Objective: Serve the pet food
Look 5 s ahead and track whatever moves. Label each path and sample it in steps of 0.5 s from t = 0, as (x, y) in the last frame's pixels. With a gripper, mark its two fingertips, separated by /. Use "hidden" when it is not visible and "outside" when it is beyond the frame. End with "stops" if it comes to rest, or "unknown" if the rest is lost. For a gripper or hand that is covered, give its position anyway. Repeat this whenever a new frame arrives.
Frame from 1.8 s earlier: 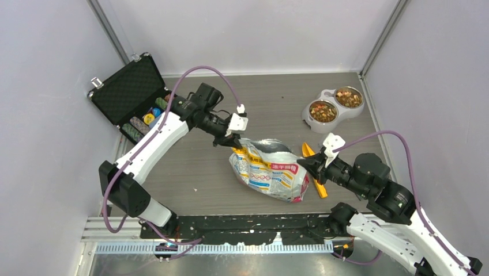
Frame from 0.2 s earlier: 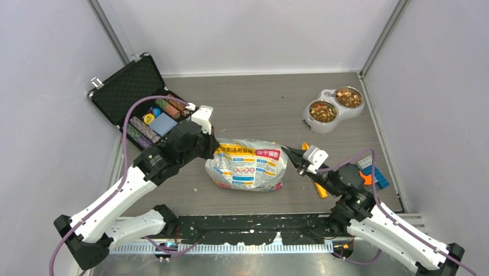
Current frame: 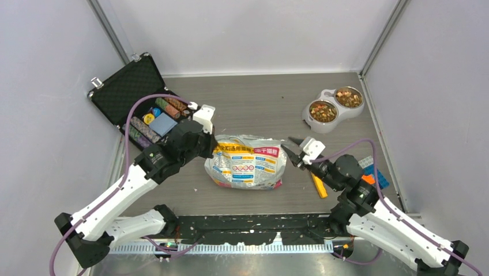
robot's left gripper: (215, 141)/(215, 141) (209, 141)/(210, 141) (209, 142)/(210, 142) (209, 142)/(209, 143) (206, 139)/(212, 143) (231, 128)/(245, 149) (239, 136)/(246, 149) (243, 145)/(243, 145) (241, 145)/(241, 145) (241, 144)/(241, 144) (241, 140)/(241, 141)
robot's right gripper: (282, 144)/(289, 137) (277, 147)/(288, 119) (260, 150)/(260, 125) (256, 146)/(256, 127) (254, 140)/(254, 139) (255, 144)/(255, 143) (255, 146)/(255, 146) (254, 146)/(254, 145) (252, 150)/(252, 133) (245, 144)/(245, 143) (248, 140)/(248, 139)

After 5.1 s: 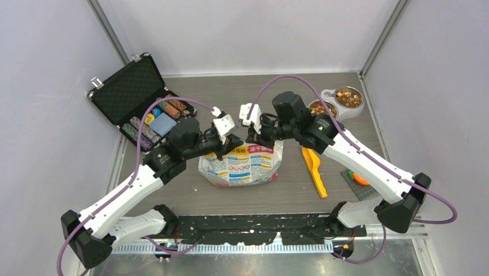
printed pet food bag: (241, 162) (242, 162) (241, 159) (236, 157) (235, 157) (234, 158) (233, 158) (232, 154) (231, 152) stops
robot's left gripper: (241, 140)/(241, 140) (240, 138)/(241, 139) (239, 136)/(239, 137) (225, 136)/(225, 137) (230, 140)/(231, 140) (229, 141)/(230, 141) (222, 138)/(222, 138) (211, 131)/(211, 132) (200, 128)/(200, 129) (194, 126)/(195, 126) (186, 122)/(189, 123)
robot's right gripper: (249, 139)/(250, 138) (258, 136)/(258, 135) (282, 130)/(282, 130) (317, 125)/(324, 117) (264, 146)/(263, 121) (235, 144)/(234, 139) (232, 139)/(232, 139) (234, 133)/(234, 132) (237, 130)/(237, 129) stops

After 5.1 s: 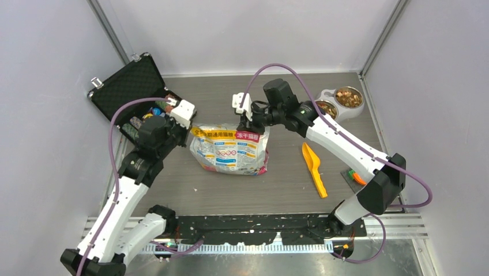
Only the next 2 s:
printed pet food bag: (230, 149) (242, 147) stops
robot's left gripper: (185, 123)/(188, 124) (142, 119)/(171, 119) (164, 120)/(188, 122) (138, 134)/(161, 120) (136, 153)/(159, 138)
robot's right gripper: (240, 128)/(240, 127) (257, 130)/(258, 127) (254, 131)/(263, 109) (318, 96)/(342, 102) (351, 116)/(376, 128)

